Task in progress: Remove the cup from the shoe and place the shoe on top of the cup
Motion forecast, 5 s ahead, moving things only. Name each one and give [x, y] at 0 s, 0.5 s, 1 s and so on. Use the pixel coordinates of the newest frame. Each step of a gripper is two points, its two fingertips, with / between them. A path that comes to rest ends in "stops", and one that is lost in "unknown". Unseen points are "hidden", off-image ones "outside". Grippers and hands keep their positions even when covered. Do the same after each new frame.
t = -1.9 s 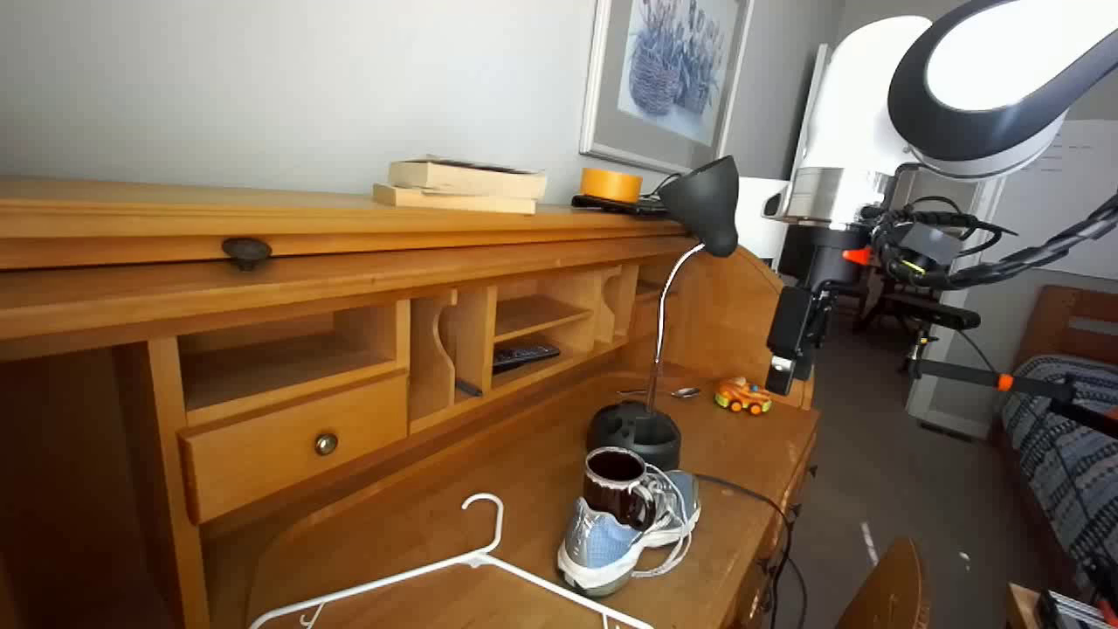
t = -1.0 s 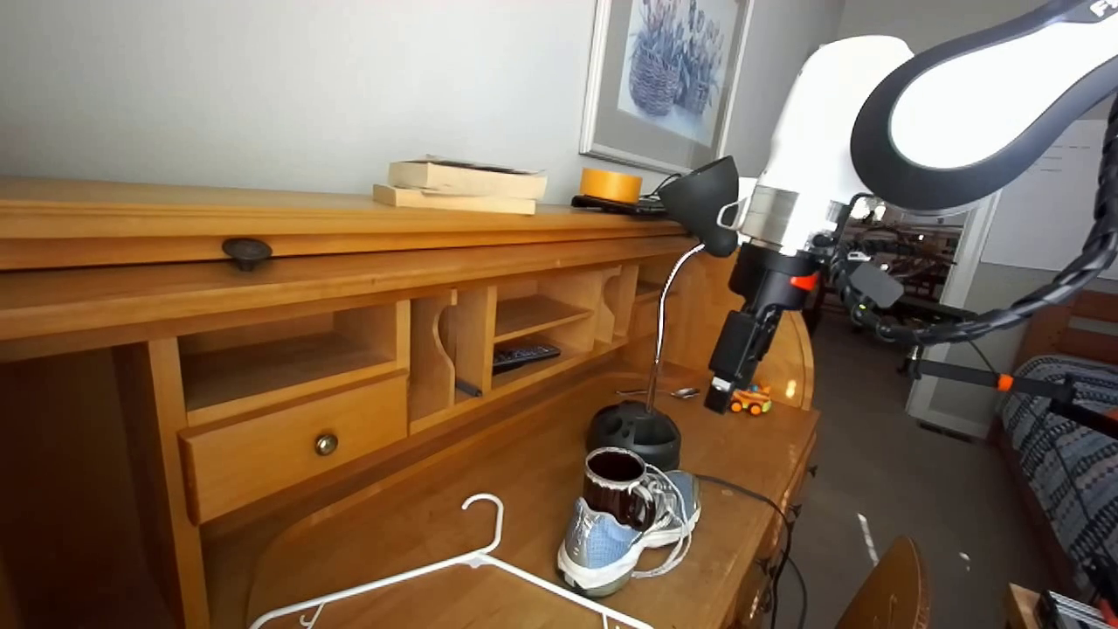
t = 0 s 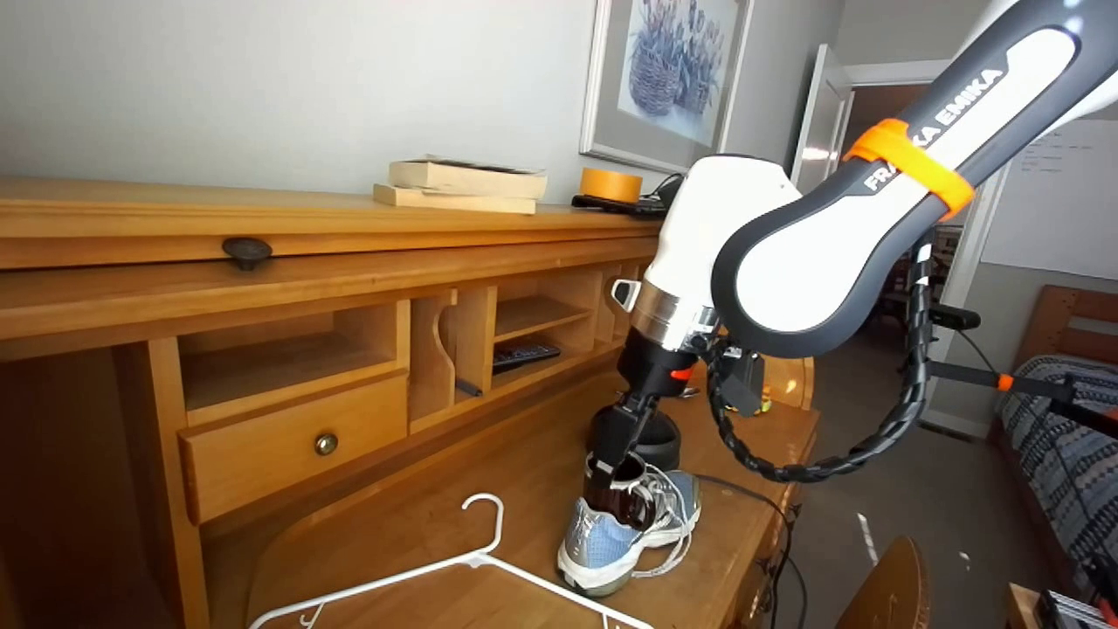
dark brown mug: [617, 493] [610, 490] [602, 487] [595, 483] [585, 464] [590, 450] [610, 441] [662, 487] [708, 536] [698, 545] [691, 539]
blue and white sneaker: [627, 528] [619, 523] [610, 518] [603, 513] stops
gripper: [626, 447]/[602, 484] [607, 467]/[583, 505] [593, 490]/[575, 509] [575, 481]/[571, 484] [565, 456]/[561, 459] [563, 430]/[559, 433] [592, 429]/[588, 432] [650, 479]/[647, 482] [690, 535]/[686, 538] [680, 547]/[676, 551] [677, 536]/[668, 544]

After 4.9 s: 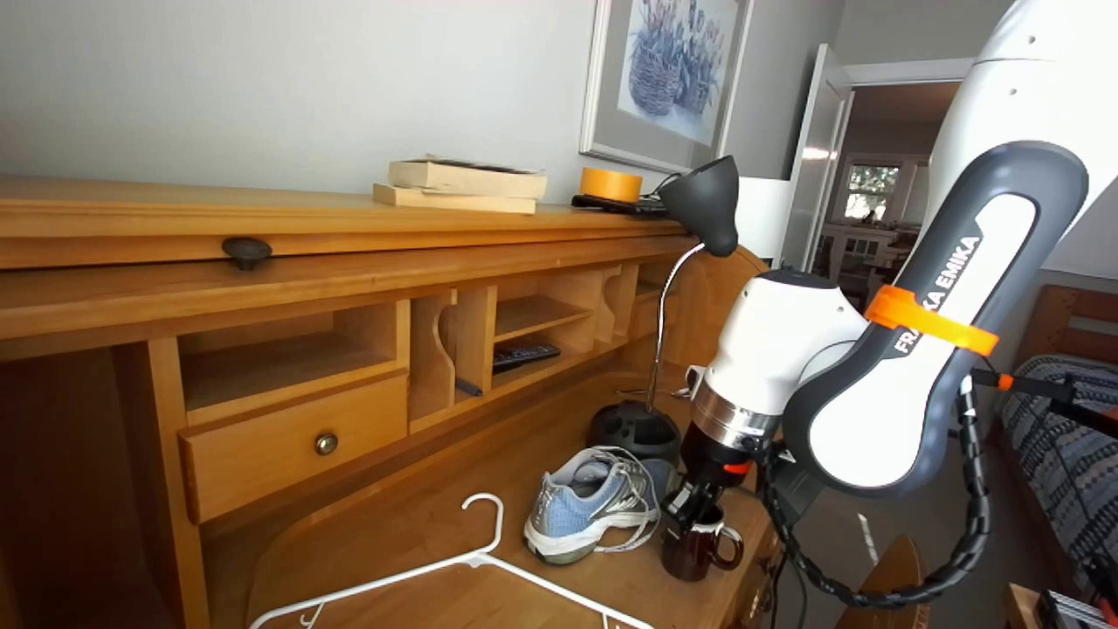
blue and white sneaker: [601, 507] [601, 507] [601, 507] [601, 507] [601, 507] [600, 507] [592, 504] [583, 501] [578, 494] [582, 477] [594, 455]
gripper: [676, 541]/[672, 545] [674, 505]/[649, 525] [670, 468]/[629, 492] [656, 446]/[607, 466] [645, 452]/[590, 477] [639, 460]/[584, 484] [627, 477]/[586, 492] [611, 473]/[597, 478] [605, 464]/[595, 467] [600, 441]/[590, 445] [614, 417]/[604, 422]

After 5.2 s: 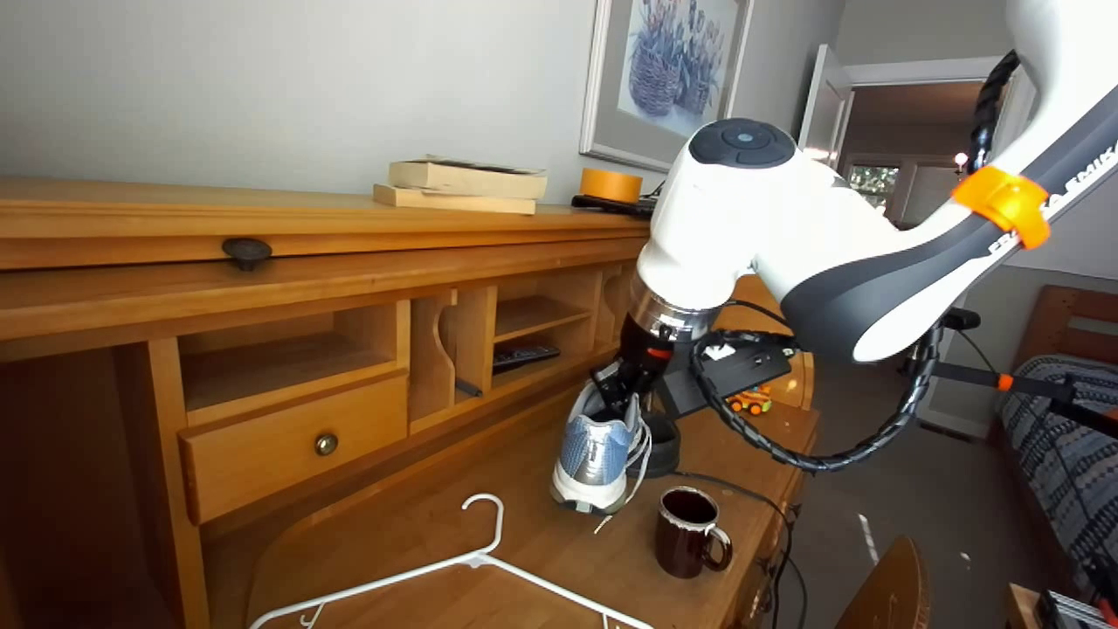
blue and white sneaker: [599, 446] [643, 449] [687, 453] [700, 466] [704, 478] [702, 484] [699, 488] stops
gripper: [629, 402]/[619, 406] [677, 396]/[667, 400] [713, 406]/[703, 410] [730, 418]/[720, 422] [731, 429]/[721, 433] [730, 438]/[720, 443] stops

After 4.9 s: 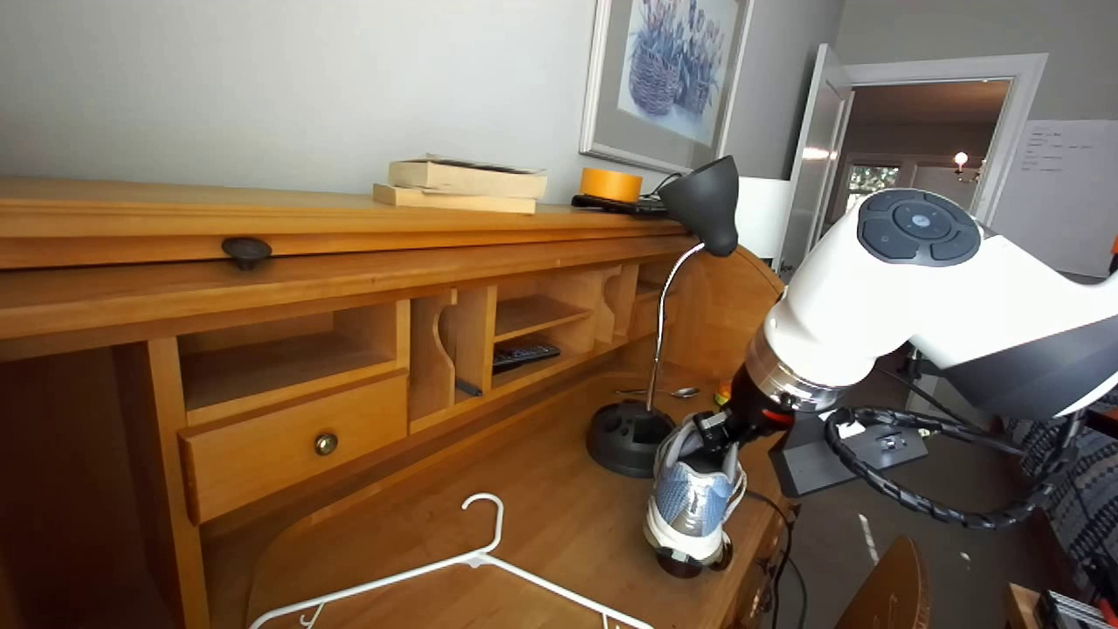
gripper: [726, 445]/[715, 448] [727, 446]/[716, 449] [732, 445]/[711, 451] [748, 439]/[698, 454] [754, 435]/[693, 452] [752, 432]/[691, 449] [748, 434]/[687, 452] [744, 449]/[685, 466] [739, 443]/[682, 461] [736, 423]/[683, 440] [761, 398]/[718, 422]

